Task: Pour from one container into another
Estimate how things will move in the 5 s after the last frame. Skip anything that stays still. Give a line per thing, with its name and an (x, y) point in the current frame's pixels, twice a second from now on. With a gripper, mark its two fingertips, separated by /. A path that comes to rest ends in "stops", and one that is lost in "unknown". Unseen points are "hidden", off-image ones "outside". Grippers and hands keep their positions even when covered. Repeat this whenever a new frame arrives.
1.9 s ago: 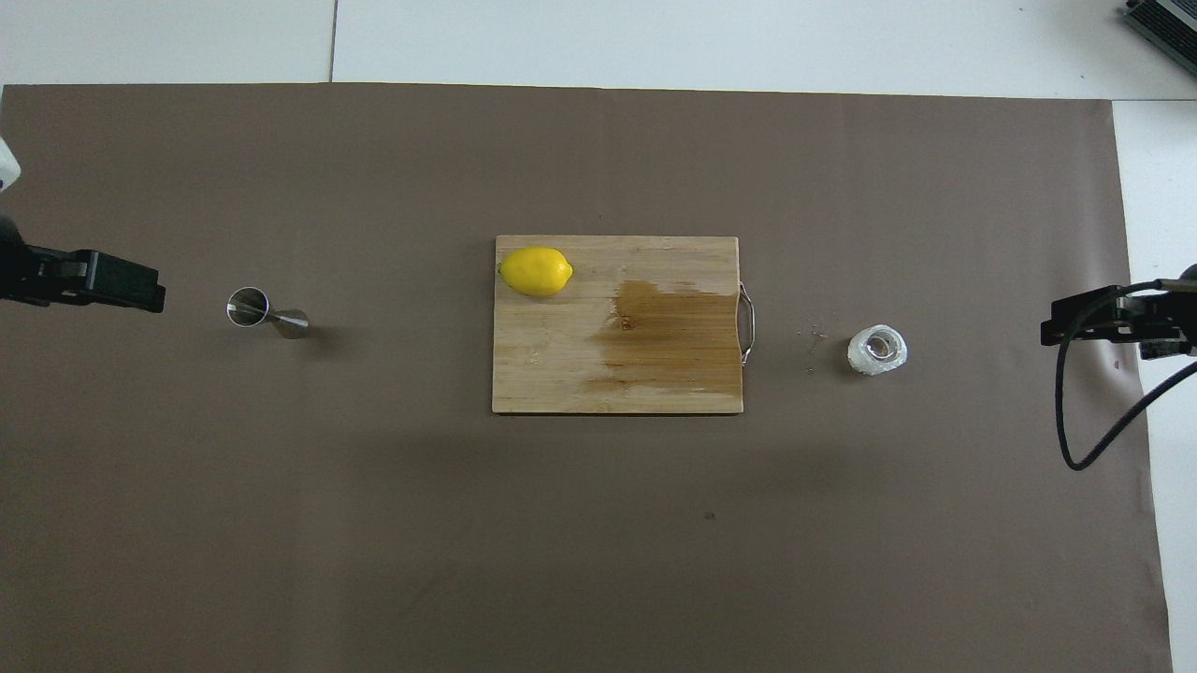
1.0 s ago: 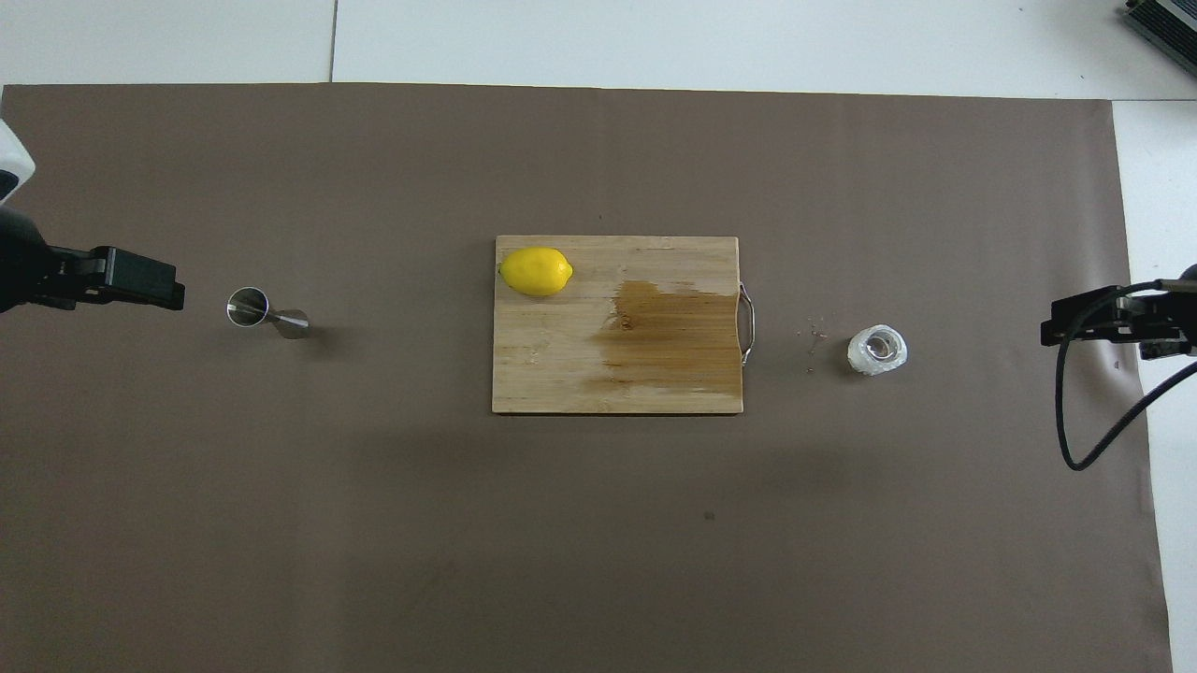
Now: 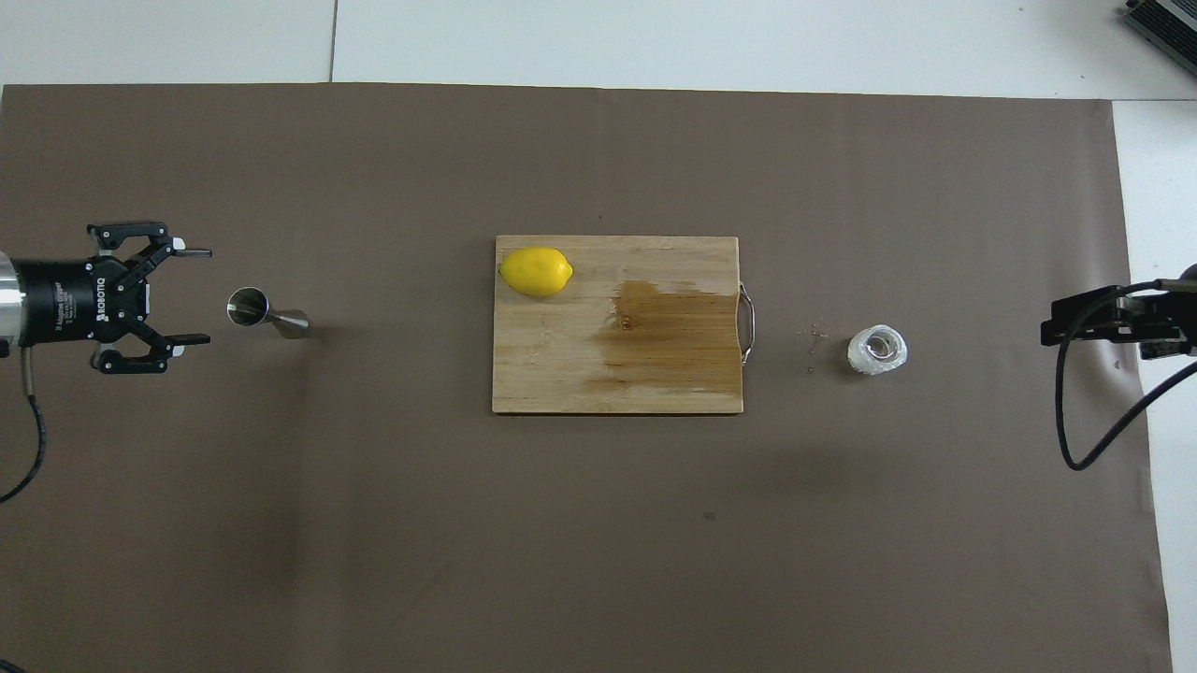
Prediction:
robot's left gripper: (202, 253)/(202, 332) (192, 273)/(229, 338) (207, 291)/(253, 340) (225, 289)/(271, 337) (227, 290)/(272, 335) (236, 293)/(271, 328) (235, 293)/(269, 327) (234, 289)/(269, 323) stops

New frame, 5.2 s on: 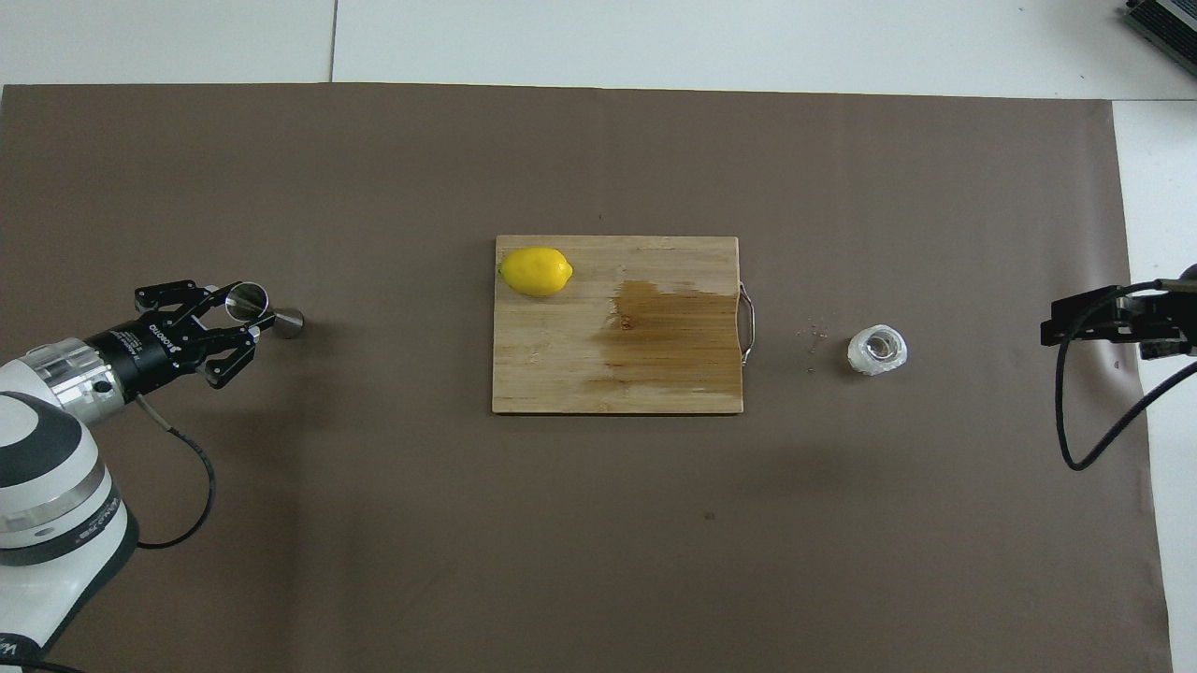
steel jigger: (260, 308) (264, 305) (268, 291) (327, 239) (483, 245) (626, 285) (683, 309) stops
robot's left gripper: (238, 286)/(266, 313) (240, 285)/(266, 311) (243, 270)/(269, 297) (309, 215)/(334, 247) (475, 212)/(503, 245) (619, 267)/(648, 298) (674, 293)/(701, 322) (671, 291)/(698, 319) (668, 293)/(695, 321) (658, 285)/(703, 330) (662, 253)/(718, 313)

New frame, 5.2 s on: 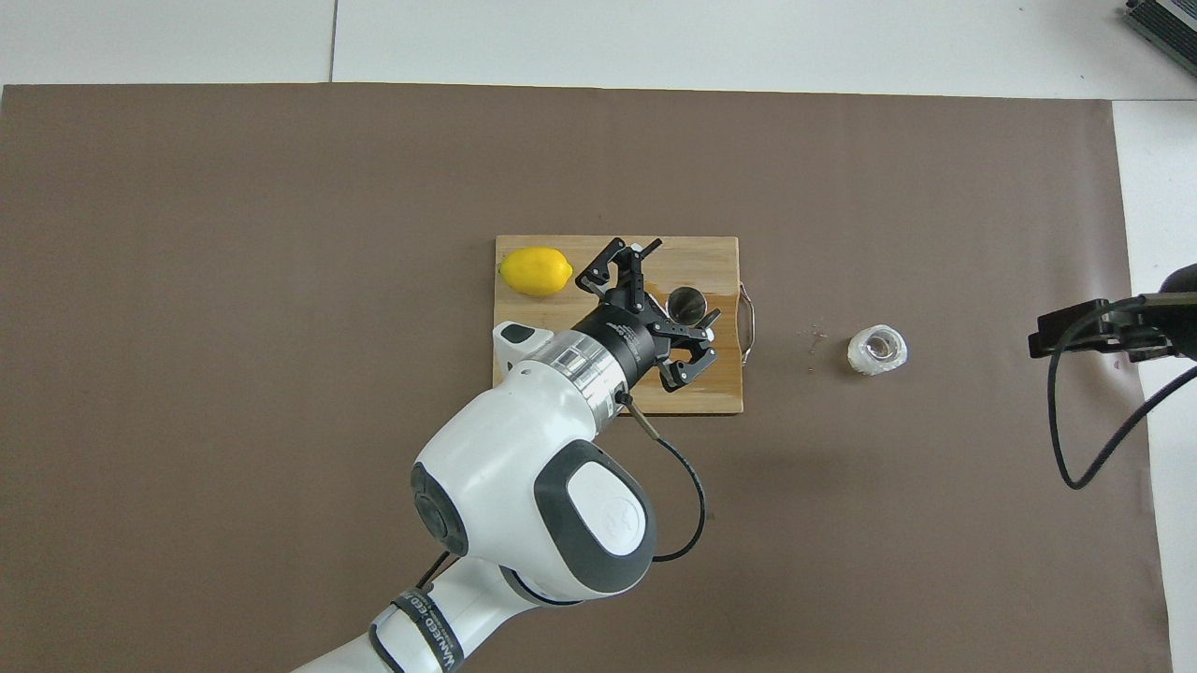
small clear glass: (877, 350) (877, 350) (877, 350) (877, 350) (877, 350) (877, 350) (877, 350) (875, 350) (865, 345) (829, 309) (772, 305)
robot's left gripper: (654, 241)/(709, 305) (587, 182)/(628, 258) (532, 198)/(528, 279) (489, 214)/(457, 284) (411, 229)/(347, 275) (300, 248)/(219, 270) (208, 278)/(117, 286) (157, 280)/(53, 287) (166, 295)/(63, 300) (154, 318)/(47, 324) (154, 321)/(48, 326)
robot's right gripper: (1129, 350)/(1035, 347) (1122, 324)/(1045, 365) (1098, 311)/(1062, 380) (1014, 306)/(1001, 373) (926, 297)/(913, 357) (885, 323)/(883, 385) (864, 325)/(864, 386) (859, 329)/(860, 376) (847, 331)/(847, 365) (812, 297)/(810, 332) (767, 299)/(760, 335)

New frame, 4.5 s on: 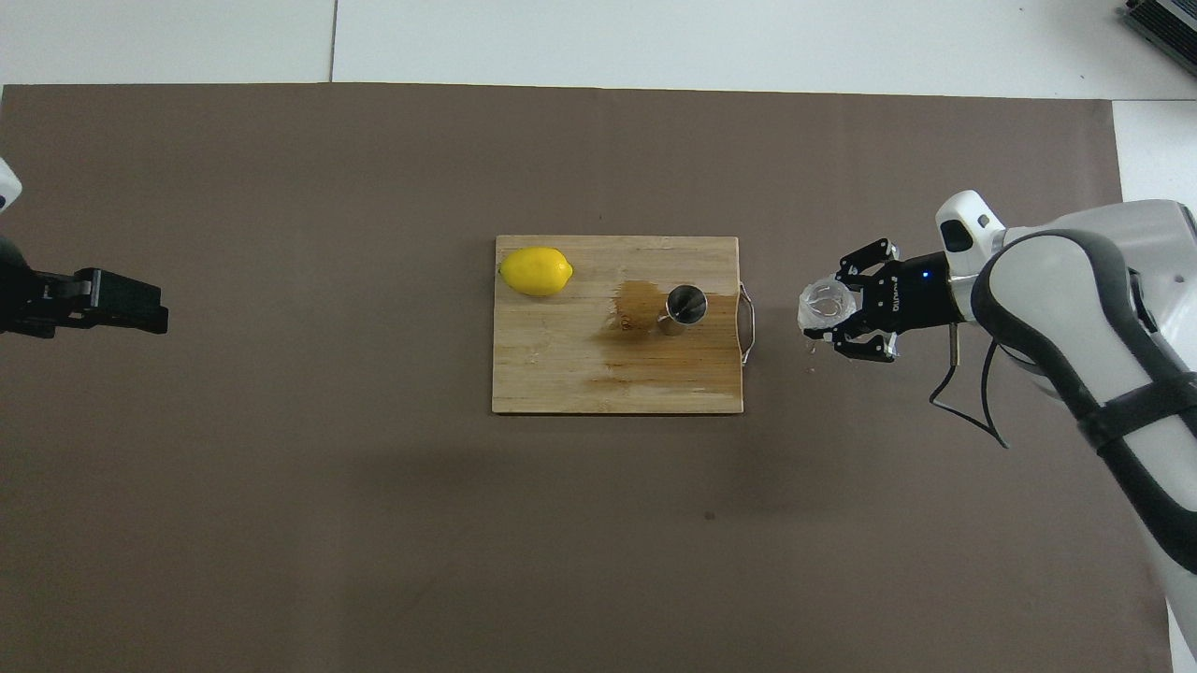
small clear glass: (827, 307) (768, 305) (744, 297) (731, 300) (725, 302) (723, 304) (722, 306) (725, 307) (735, 301) (796, 303) (880, 317)
robot's right gripper: (809, 296)/(807, 331) (765, 300)/(757, 335) (749, 292)/(737, 328) (735, 294)/(723, 330) (734, 296)/(721, 332) (731, 298)/(719, 334) (730, 299)/(720, 335) (732, 297)/(724, 335) (727, 294)/(723, 332) (762, 274)/(760, 313) (861, 302)/(864, 339)

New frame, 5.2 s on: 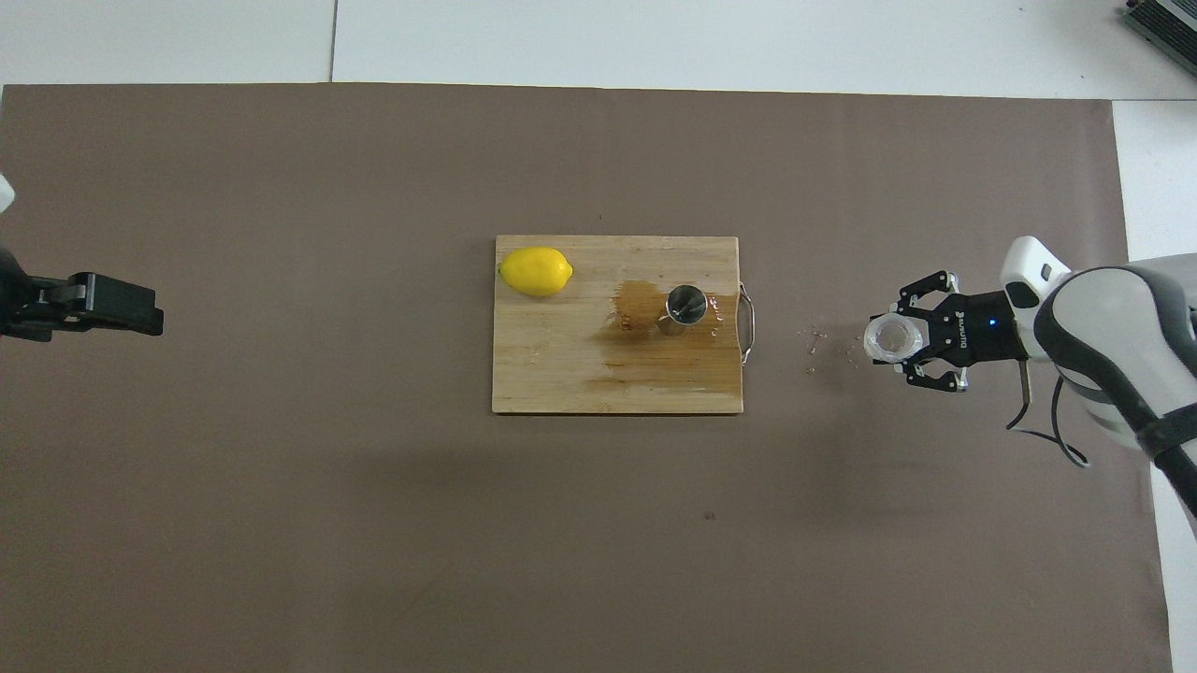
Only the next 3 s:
robot's right gripper: (872, 321)/(875, 357) (868, 336)/(872, 370) (887, 310)/(892, 375) (927, 312)/(924, 381) (954, 328)/(927, 384) (1007, 353)/(948, 390) (1019, 369)/(935, 369)

